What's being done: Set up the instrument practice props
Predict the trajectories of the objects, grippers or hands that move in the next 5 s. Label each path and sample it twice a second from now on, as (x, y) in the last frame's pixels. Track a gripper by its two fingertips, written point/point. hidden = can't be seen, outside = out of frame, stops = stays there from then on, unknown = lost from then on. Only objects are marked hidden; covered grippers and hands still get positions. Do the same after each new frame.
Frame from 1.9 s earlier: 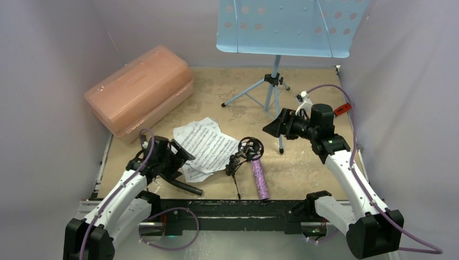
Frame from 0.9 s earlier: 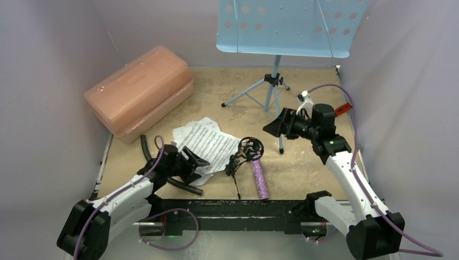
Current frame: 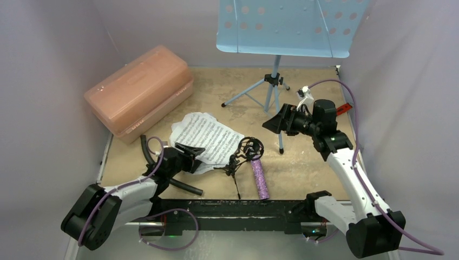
sheet music page: (209, 139) (207, 137) (205, 134) (209, 127) (219, 120) (218, 112) (217, 105) (215, 100) (213, 102) (212, 108) (215, 110)
sheet music page: (201, 144) (201, 143) (202, 144) (204, 142) (211, 139) stops
left gripper: (205, 149)/(202, 162) (200, 146)/(198, 156) (194, 142)/(192, 148) (201, 139)/(199, 142) (211, 123)/(208, 126) (209, 116)/(207, 119) (208, 115)/(206, 117) (206, 114)/(204, 116) (202, 117)/(201, 119) (198, 125)/(197, 127) (199, 129)/(197, 131)
right gripper: (262, 125)/(274, 116) (262, 124)/(274, 115) (262, 121)/(275, 112) (262, 119)/(275, 111) (263, 116)/(277, 108) (261, 116)/(274, 108) (260, 116)/(271, 108) (256, 118)/(264, 110) (243, 126)/(247, 116) (235, 122)/(240, 108) (236, 120)/(245, 97)

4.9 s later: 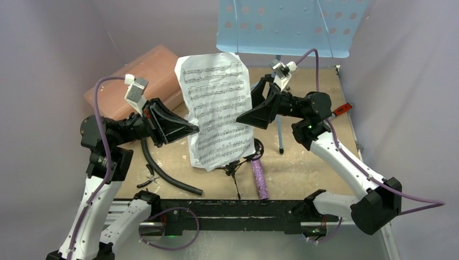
sheet music page: (216, 110) (212, 108) (221, 106) (226, 100) (226, 94) (226, 88) (226, 82) (228, 74) (230, 73) (230, 67) (231, 38)
left gripper: (199, 129)/(198, 131) (197, 129)/(195, 131) (199, 127)/(198, 129) (205, 121)/(198, 114) (212, 113)/(207, 109) (219, 105)/(216, 105) (219, 101)/(217, 100) (221, 97)/(218, 95) (224, 90)/(222, 89) (225, 83)/(223, 83) (227, 56)/(224, 56)
right gripper: (236, 120)/(246, 97) (235, 119)/(241, 97) (232, 109)/(240, 103) (239, 108)/(243, 106) (238, 105)/(242, 102) (237, 101)/(240, 99) (237, 91)/(240, 88) (241, 84)/(244, 82) (242, 83)/(246, 80) (244, 79)/(258, 69) (260, 51)/(279, 36)

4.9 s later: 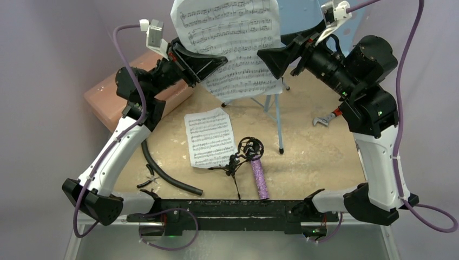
sheet music page: (231, 42) (228, 15) (229, 2) (252, 3) (253, 1) (254, 1) (255, 1) (263, 1) (265, 2) (277, 2) (285, 3)
left gripper: (227, 60)/(224, 59) (225, 33)/(222, 31) (227, 13)/(224, 12) (245, 7)/(243, 6) (247, 0)/(245, 0) (252, 0)/(249, 0) (252, 0)/(250, 0) (260, 0)/(257, 0) (262, 0)/(259, 0) (272, 0)/(269, 0) (280, 0)/(278, 0)
right gripper: (257, 52)/(276, 37) (281, 38)/(300, 30) (312, 17)/(328, 16) (316, 14)/(321, 30) (316, 16)/(321, 32) (313, 16)/(319, 31) (313, 18)/(318, 29) (315, 17)/(318, 22) (316, 19)/(318, 22) (316, 21)/(317, 24) (316, 24)/(317, 26)

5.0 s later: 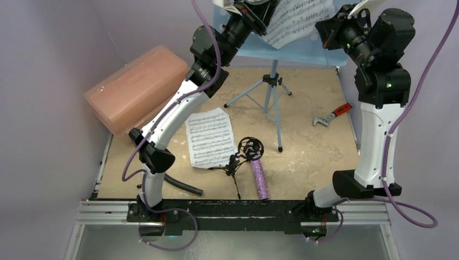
sheet music page: (286, 3) (298, 6) (305, 12) (305, 12) (304, 7) (314, 10) (308, 10) (313, 17) (313, 17) (317, 17) (321, 17)
left gripper: (281, 0)/(278, 0) (295, 6)/(292, 5) (299, 14)/(296, 12) (282, 19)/(278, 17) (286, 6)/(283, 5) (292, 10)/(289, 8) (286, 5)/(284, 3) (288, 19)/(278, 11) (284, 15)/(279, 13) (287, 14)/(284, 12) (296, 17)/(284, 9)
right gripper: (316, 24)/(317, 27) (312, 27)/(313, 29) stops

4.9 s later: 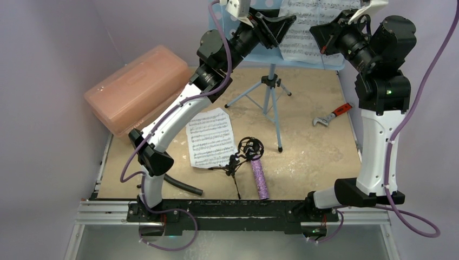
left gripper: (296, 17)/(285, 9) (291, 17)/(273, 7) (280, 16)/(259, 4) (260, 42)/(239, 31) (240, 69)/(219, 60) (230, 99)/(212, 88) (229, 124)/(220, 107) (223, 130)/(210, 111) (207, 134)/(193, 130) (193, 140)/(180, 156) (198, 142)/(188, 158)
right gripper: (310, 28)/(311, 30) (312, 28)/(313, 30) (316, 28)/(318, 30) (316, 32)/(320, 40) (317, 37)/(323, 50) (309, 55)/(319, 67) (292, 95)/(306, 94) (284, 109)/(300, 104) (278, 115)/(295, 107) (275, 114)/(291, 106) (275, 114)/(291, 106)

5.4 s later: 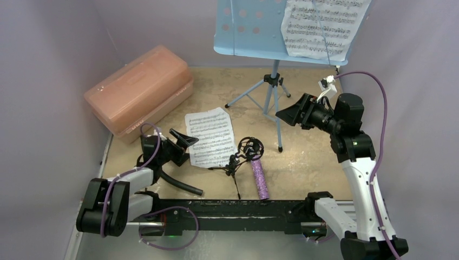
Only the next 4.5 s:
sheet music page: (212, 138) (214, 137) (217, 136) (216, 136) (207, 123) (189, 99) (170, 73) (177, 76) (192, 89) (208, 102)
left gripper: (199, 139)/(189, 155) (206, 138)/(200, 148) (214, 137)/(210, 142) (215, 138)/(212, 141) (211, 122)/(208, 125) (198, 104)/(195, 107) (184, 87)/(181, 89) (181, 83)/(179, 85) (183, 84)/(180, 86) (185, 85)/(182, 87)
right gripper: (275, 114)/(291, 106) (276, 113)/(292, 105) (276, 112)/(292, 104) (276, 112)/(293, 103) (276, 110)/(293, 102) (276, 109)/(291, 101) (275, 109)/(289, 101) (275, 108)/(287, 100) (274, 108)/(285, 99) (273, 108)/(282, 98)

